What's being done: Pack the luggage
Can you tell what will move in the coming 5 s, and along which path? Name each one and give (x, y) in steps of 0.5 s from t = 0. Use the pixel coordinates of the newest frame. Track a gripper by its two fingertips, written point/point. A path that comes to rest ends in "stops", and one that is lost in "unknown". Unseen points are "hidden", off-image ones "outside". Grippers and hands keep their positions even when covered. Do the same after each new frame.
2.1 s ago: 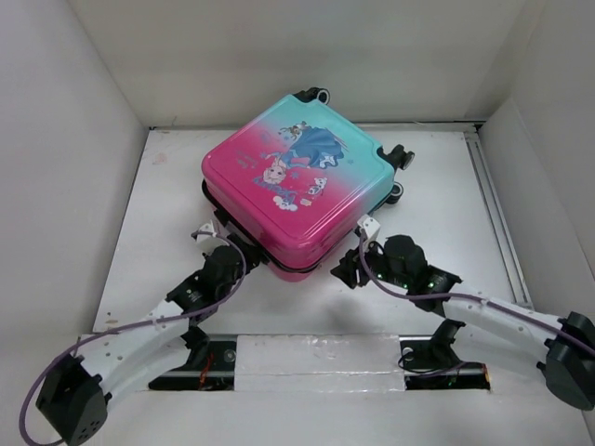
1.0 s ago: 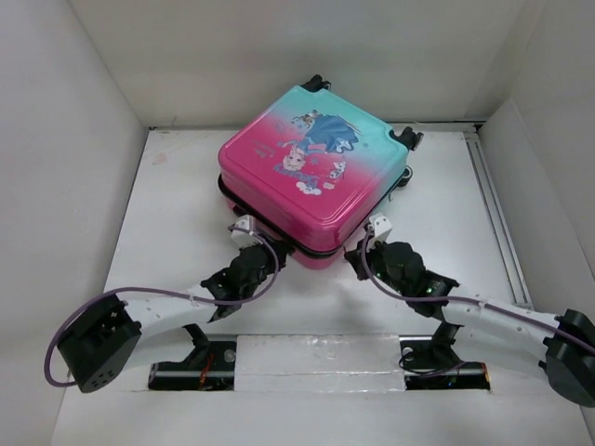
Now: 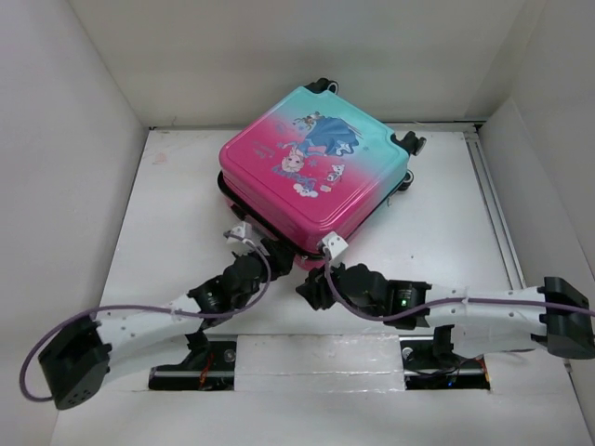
pink and teal suitcase: (316, 173) (316, 173) (316, 173) (303, 169) (296, 166) (296, 166) (296, 166) (320, 166) (334, 174) stops
robot's left gripper: (275, 256)/(292, 251) (208, 173)/(221, 156) (206, 148)/(216, 133) (212, 199)/(221, 186) (222, 228)/(234, 216) (227, 225)/(232, 219) (238, 228)/(245, 222) (280, 234)/(284, 231) (302, 252)/(307, 250) (297, 255)/(302, 253) (296, 254)/(300, 252)
robot's right gripper: (297, 285)/(305, 278) (332, 241)/(332, 241) (403, 190)/(403, 190) (384, 175)/(384, 175) (379, 165)/(382, 165) (374, 201)/(379, 200) (368, 207)/(373, 205) (361, 232)/(368, 229) (373, 258)/(386, 257) (370, 259)/(383, 258) (368, 263)/(386, 263)

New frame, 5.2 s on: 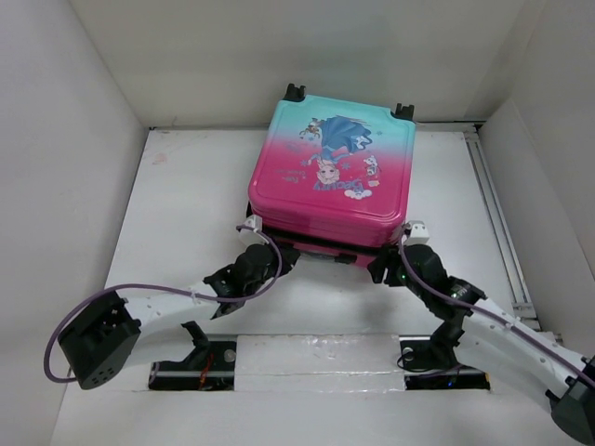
pink and teal suitcase: (332, 177) (332, 177) (332, 177) (324, 177) (318, 178) (318, 178) (318, 178) (318, 178) (318, 178) (318, 178) (313, 177)
robot's left gripper: (297, 252)/(298, 252) (295, 256)/(297, 256) (296, 258)/(297, 258) (305, 261)/(307, 260) (327, 273)/(335, 275) (344, 267)/(355, 270) (339, 265)/(344, 266) (335, 264)/(347, 265) (336, 262)/(344, 263) (340, 262)/(343, 262) (307, 261)/(310, 261)
robot's right gripper: (369, 265)/(387, 264) (368, 259)/(385, 259) (377, 257)/(377, 257) (343, 268)/(343, 268) (331, 284)/(348, 276) (352, 253)/(368, 248) (356, 240)/(361, 238) (357, 216)/(363, 215) (351, 211)/(355, 209) (341, 187)/(343, 186) (349, 185)/(350, 184)

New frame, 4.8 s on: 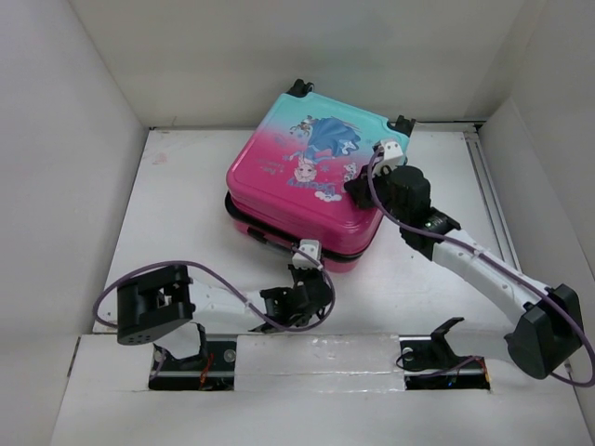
pink and teal suitcase: (318, 178) (306, 176) (302, 176) (301, 177) (302, 185) (303, 195) (302, 200) (302, 192) stops
robot's left gripper: (319, 259)/(322, 260) (280, 257)/(282, 256) (247, 244)/(275, 232) (206, 140)/(227, 116) (199, 151)/(215, 131) (208, 201)/(218, 181) (213, 231)/(224, 213) (219, 229)/(232, 214) (224, 219)/(229, 214) (222, 226)/(226, 222) (236, 249)/(238, 247)
robot's right gripper: (348, 185)/(349, 185) (354, 183)/(355, 182) (361, 185)/(362, 184) (389, 205)/(391, 205) (382, 216)/(383, 216) (374, 203)/(375, 203) (368, 179)/(370, 179) (361, 112)/(371, 111) (367, 251)/(372, 248) (365, 252)/(373, 250) (362, 243)/(364, 242)

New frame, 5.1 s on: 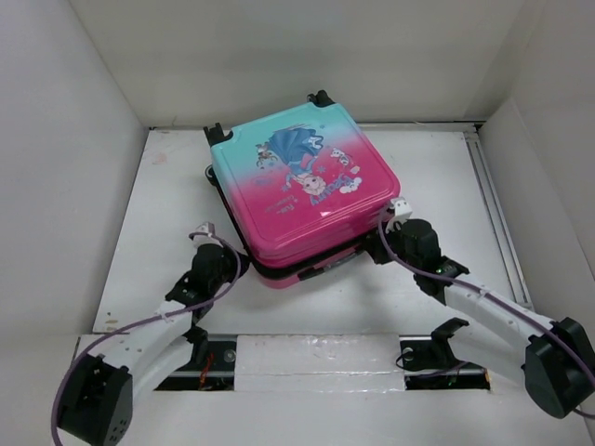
pink and teal suitcase: (302, 192) (320, 191) (339, 191) (357, 193) (375, 200) (375, 200) (375, 200) (349, 189) (322, 178) (321, 177) (322, 183)
robot's left gripper: (247, 259)/(249, 257) (266, 268)/(269, 267) (272, 259)/(275, 258) (278, 258)/(286, 256) (259, 185)/(281, 168) (285, 107)/(307, 91) (292, 128)/(313, 113) (290, 128)/(299, 116) (213, 137)/(221, 122) (218, 139)/(227, 124) (219, 171)/(229, 156)
robot's right gripper: (364, 242)/(364, 242) (354, 250)/(354, 250) (327, 270)/(327, 270) (323, 284)/(323, 284) (312, 307)/(321, 292) (309, 310)/(319, 293) (314, 303)/(326, 289) (350, 276)/(360, 273) (358, 233)/(369, 229) (382, 224)/(400, 219) (383, 242)/(390, 240)

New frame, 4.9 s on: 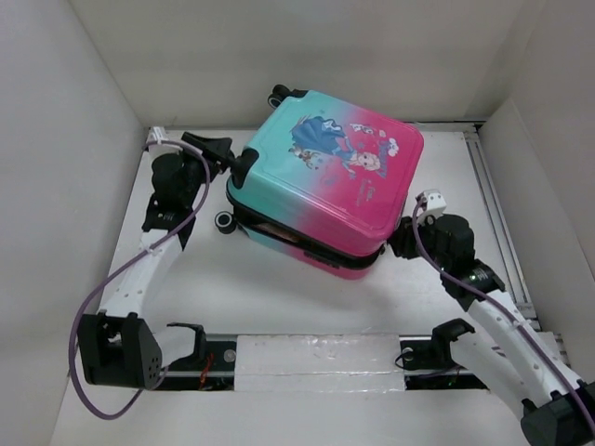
pink and teal suitcase: (323, 182) (322, 185) (323, 185) (329, 186) (333, 185) (336, 184) (316, 176) (290, 164) (309, 172) stops
robot's left gripper: (221, 155)/(231, 140) (216, 176)/(226, 161) (218, 175)/(227, 160) (228, 172)/(238, 159) (238, 187)/(240, 185) (237, 184)/(239, 181) (213, 173)/(215, 170) (183, 153)/(185, 149) (207, 159)/(209, 156) (201, 167)/(212, 152) (223, 178)/(235, 167)
robot's right gripper: (385, 235)/(395, 233) (379, 242)/(390, 239) (375, 249)/(386, 244) (385, 248)/(400, 243) (413, 241)/(413, 241) (415, 232)/(425, 236) (383, 215)/(390, 215) (334, 222)/(343, 219) (357, 236)/(372, 231) (386, 226)/(392, 225) (385, 229)/(393, 230)

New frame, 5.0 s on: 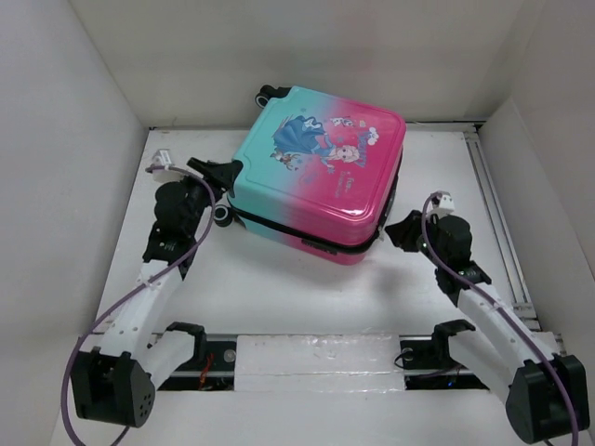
robot's left gripper: (219, 175)/(231, 164) (244, 202)/(255, 197) (295, 255)/(308, 255) (304, 256)/(316, 258) (305, 258)/(317, 259) (305, 255)/(316, 257) (305, 255)/(316, 256) (312, 257)/(323, 258) (326, 252)/(336, 253) (317, 248)/(340, 251) (238, 198)/(263, 182)
robot's right gripper: (386, 227)/(393, 227) (378, 241)/(390, 239) (378, 235)/(387, 232) (375, 233)/(385, 230) (376, 231)/(391, 228) (376, 229)/(384, 227) (376, 223)/(377, 222) (364, 241)/(364, 241) (348, 262)/(348, 262) (338, 257)/(338, 257) (333, 263)/(333, 263)

